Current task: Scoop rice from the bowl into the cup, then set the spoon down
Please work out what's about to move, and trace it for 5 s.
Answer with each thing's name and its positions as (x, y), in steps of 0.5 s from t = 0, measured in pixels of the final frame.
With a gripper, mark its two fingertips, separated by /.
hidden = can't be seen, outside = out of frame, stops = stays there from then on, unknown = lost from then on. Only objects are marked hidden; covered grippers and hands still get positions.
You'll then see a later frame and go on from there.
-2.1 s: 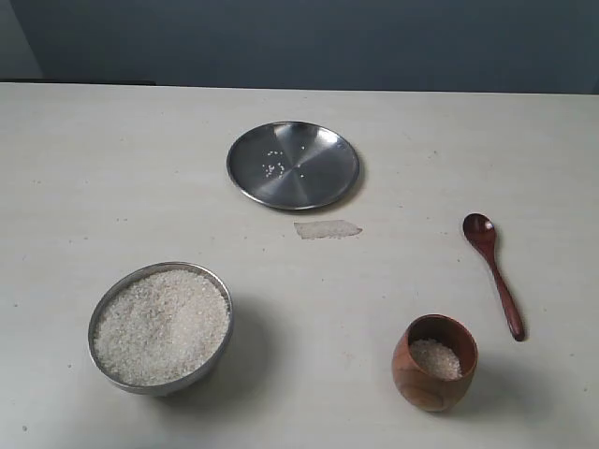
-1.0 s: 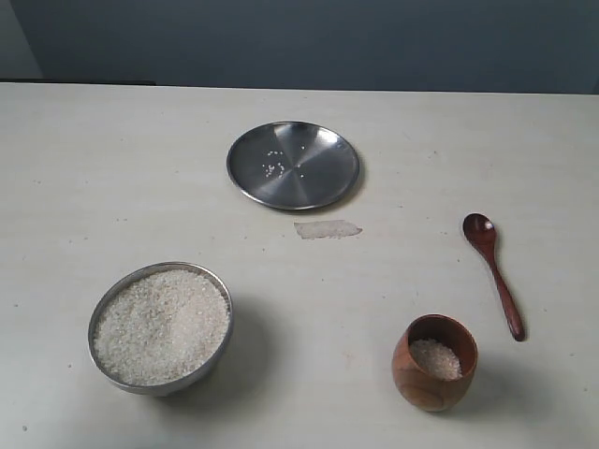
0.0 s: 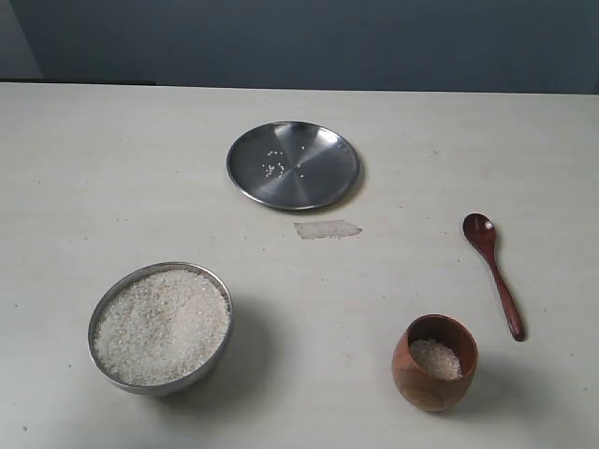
robot's right gripper: outside outside outside outside outside outside (547, 110)/(547, 110) (518, 202)/(518, 202) (514, 278)/(515, 278) (488, 301)/(521, 297) (486, 304)/(521, 300)

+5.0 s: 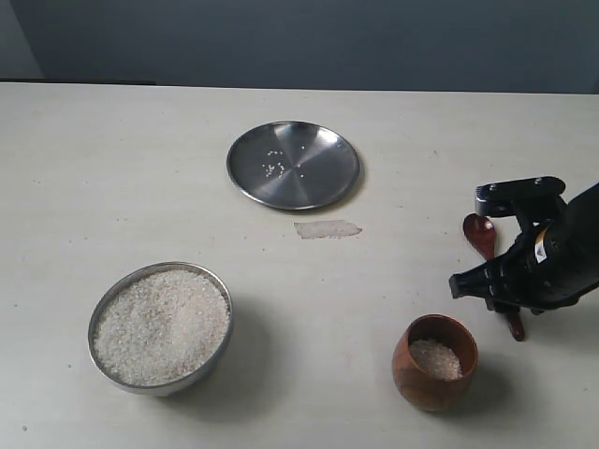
dark red wooden spoon: (492, 271) (492, 271) (492, 271) (500, 240) (478, 206) (352, 180) (287, 218) (235, 262) (223, 278) (219, 282) (217, 292)
robot's right gripper: (486, 304)/(521, 300) (489, 301)/(522, 299) (491, 300)/(522, 297) (496, 309)/(511, 307) (497, 237)/(512, 232) (375, 213)/(382, 197) (323, 228)/(321, 210) (273, 264)/(268, 247) (266, 284)/(259, 268) (264, 280)/(256, 265) (259, 292)/(252, 276)

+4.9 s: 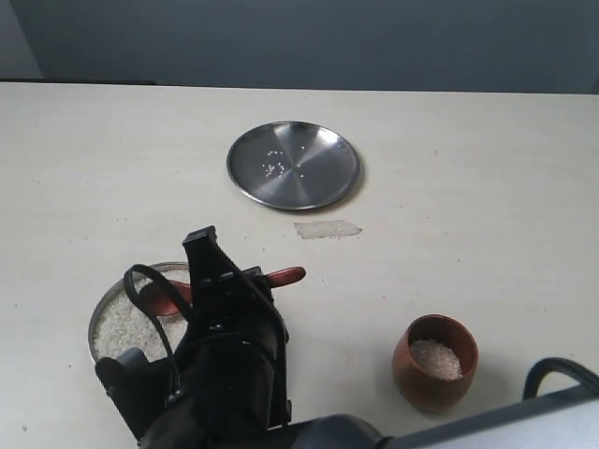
dark red wooden spoon: (216, 289) (220, 305) (200, 325) (207, 329) (215, 333) (222, 338) (237, 304) (301, 256) (375, 251) (437, 261) (496, 280)
robot's right gripper: (258, 290)/(251, 274) (260, 307)/(253, 291) (244, 336)/(242, 319) (260, 348)/(260, 330) (259, 363)/(264, 345) (263, 343)/(272, 326) (261, 341)/(271, 323) (333, 289)/(345, 274) (410, 294)/(421, 277) (462, 265)/(472, 249) (535, 315)/(544, 298)

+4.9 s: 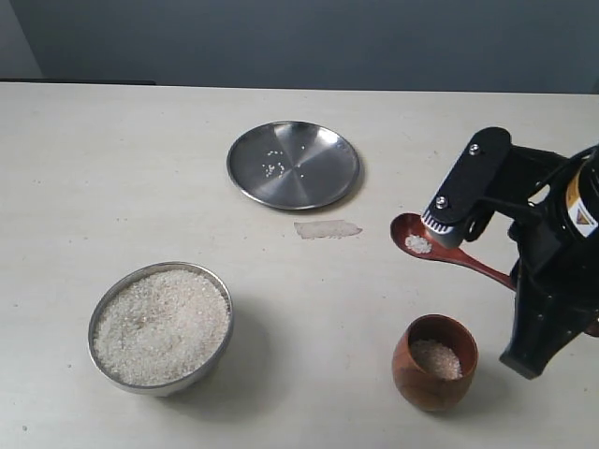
dark red wooden spoon: (488, 271) (521, 314) (525, 336) (521, 327) (529, 330) (529, 311) (530, 306) (530, 300) (532, 293) (534, 286) (534, 285)
robot's right gripper: (526, 310)/(534, 292) (565, 353)/(574, 335) (572, 380)/(579, 360) (573, 358)/(578, 337) (586, 365)/(586, 343) (588, 332)/(585, 310) (593, 306)/(589, 285) (592, 312)/(588, 291) (587, 341)/(582, 319) (594, 297)/(589, 276) (595, 290)/(590, 269)

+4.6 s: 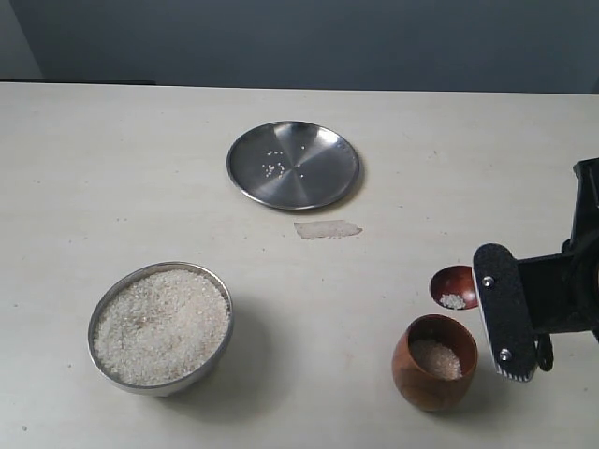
dark red wooden spoon: (534, 284) (534, 285) (533, 286) (531, 297) (526, 318) (542, 330) (547, 310) (545, 307) (523, 312) (513, 300) (515, 309)
robot's right gripper: (595, 292)/(590, 271) (595, 291)/(591, 270) (590, 312)/(591, 291) (589, 320)/(590, 299) (583, 355)/(584, 333) (589, 357)/(590, 335) outside outside (580, 317)/(575, 296) (569, 312)/(563, 292) (567, 312)/(562, 292)

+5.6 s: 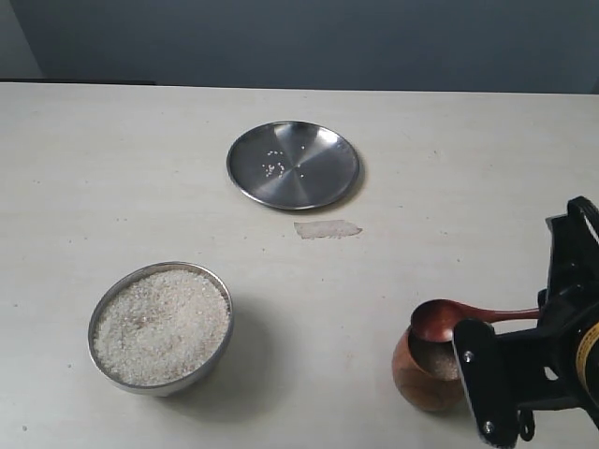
dark red wooden spoon: (517, 315) (480, 219) (426, 128) (371, 116) (323, 114) (306, 150) (303, 159) stops
robot's right gripper: (570, 322)/(564, 302) (513, 270)/(521, 250) (427, 152)/(445, 143) (338, 120)/(351, 115) (321, 145)/(333, 143) (308, 177)/(322, 174) (302, 141)/(329, 137) (360, 95)/(361, 94) (423, 138)/(423, 138) (490, 204)/(490, 204) (568, 240)/(569, 240)

